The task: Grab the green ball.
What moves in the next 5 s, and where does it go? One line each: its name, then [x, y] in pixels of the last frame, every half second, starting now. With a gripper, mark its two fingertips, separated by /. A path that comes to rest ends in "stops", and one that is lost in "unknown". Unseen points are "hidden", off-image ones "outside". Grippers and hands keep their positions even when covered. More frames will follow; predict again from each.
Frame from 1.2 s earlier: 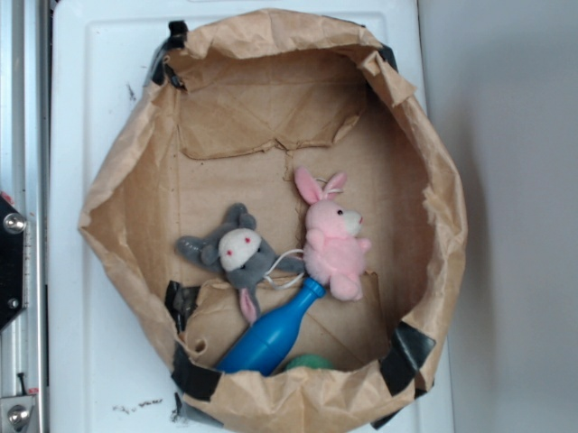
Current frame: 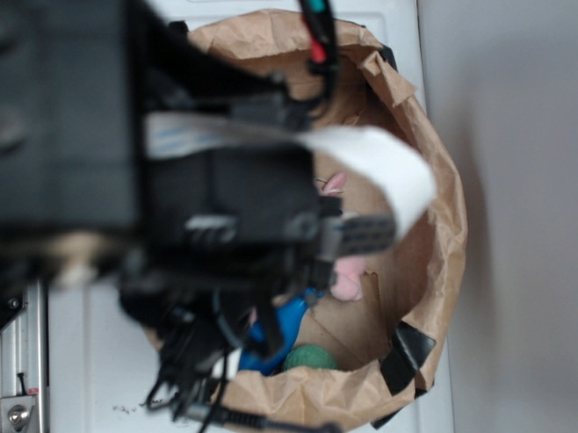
black robot gripper: [257, 235]/[390, 233] [265, 231]/[372, 239] [272, 227]/[355, 246] [275, 226]/[348, 248] [275, 226]/[348, 248] [270, 327]/[348, 338] [266, 356]/[345, 370] [265, 300]/[335, 311] [270, 271]/[336, 277] [275, 316]/[344, 324] [275, 347]/[341, 361]

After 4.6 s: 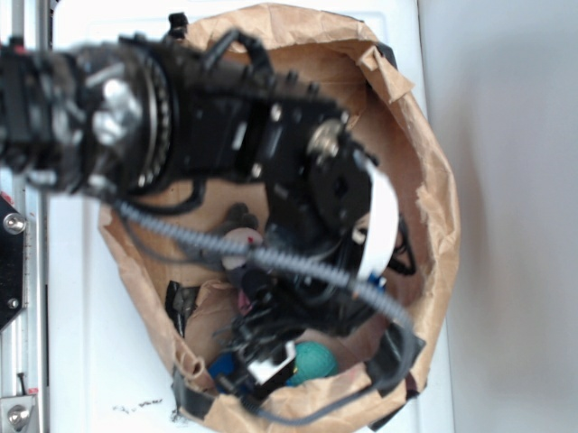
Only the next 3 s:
green ball: [310, 366] [307, 376] [305, 380] [299, 365] [286, 320] hidden hidden
blue plastic bottle: [256, 345] [254, 337] [252, 332] [249, 339] [253, 345] stops
pink plush bunny: [333, 239] [325, 238] [324, 237] [324, 235] stops
black robot gripper: [275, 329]/[345, 338] [274, 352]/[340, 366] [275, 364]/[335, 381] [272, 353]/[325, 367] [261, 310]/[311, 322] [283, 221]/[340, 229] [289, 189]/[350, 194]

